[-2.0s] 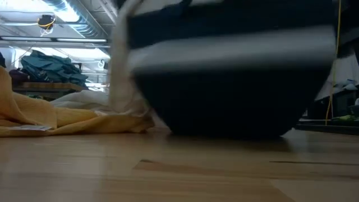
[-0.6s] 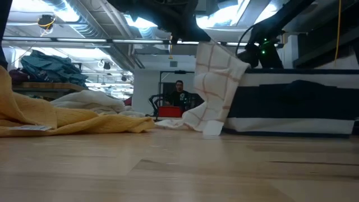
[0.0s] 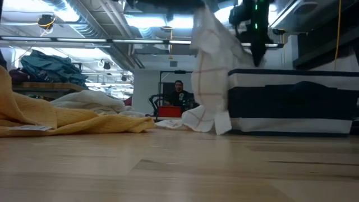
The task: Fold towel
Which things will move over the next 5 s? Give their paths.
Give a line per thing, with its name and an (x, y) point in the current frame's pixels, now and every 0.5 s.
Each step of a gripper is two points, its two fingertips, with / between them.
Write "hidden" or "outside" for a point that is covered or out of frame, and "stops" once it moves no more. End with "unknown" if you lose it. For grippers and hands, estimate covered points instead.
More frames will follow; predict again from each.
white checked towel: (211, 79) (194, 65) (163, 61) (156, 59) (156, 59) (168, 59) (183, 61) (188, 61) (186, 61) (184, 64) (177, 73)
yellow towel: (53, 115) (53, 115) (53, 115) (53, 115) (53, 115) (53, 115) (54, 115) (56, 117) (58, 117) (60, 119) (62, 120)

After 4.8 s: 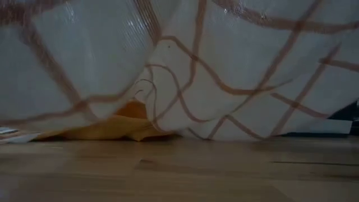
white checked towel: (182, 67) (168, 81) (174, 81) (182, 82) (193, 84) (191, 90) (193, 88) (190, 83) (189, 85) (193, 101) (190, 110)
left gripper: outside outside outside outside (115, 21)/(118, 19) (121, 26)/(125, 24) (129, 26)/(133, 23) (113, 16)/(117, 14) (96, 25)/(101, 22) (85, 50)/(93, 48) (62, 79)/(70, 77)
right gripper: outside outside outside outside (245, 14)/(248, 15) (258, 34)/(260, 35) (281, 52)/(284, 53) (298, 41)/(302, 42) (324, 49)/(329, 49) (335, 82)/(341, 82) (342, 102)/(348, 103)

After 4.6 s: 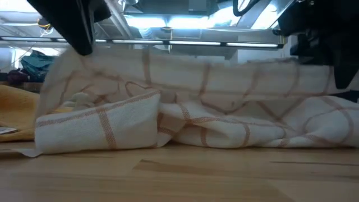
white checked towel: (194, 104) (189, 112) (184, 120) (179, 128) (171, 140) stops
yellow towel: (62, 120) hidden hidden hidden (73, 122) stops
left gripper: (83, 56)/(91, 53) (57, 85)/(65, 83) (31, 115)/(39, 113) (6, 145)/(12, 143) outside outside outside outside (0, 154)/(0, 147) stops
right gripper: (338, 88)/(344, 89) (344, 105)/(349, 106) (350, 123)/(354, 124) (356, 140)/(358, 141) outside outside outside outside outside outside outside

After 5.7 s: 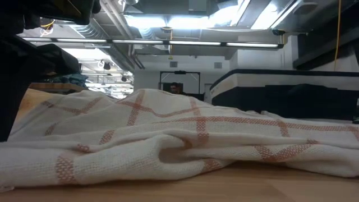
white checked towel: (171, 140) (175, 124) (180, 108) (183, 96) (184, 92) (186, 91) (187, 92) (185, 95) (177, 101) (169, 107) (165, 109)

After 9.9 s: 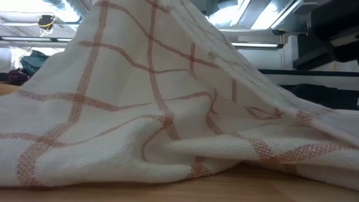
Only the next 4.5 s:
white checked towel: (165, 109) (165, 102) (171, 94) (185, 83) (199, 73) (182, 59) (148, 58) (130, 59) (120, 61) (142, 63)

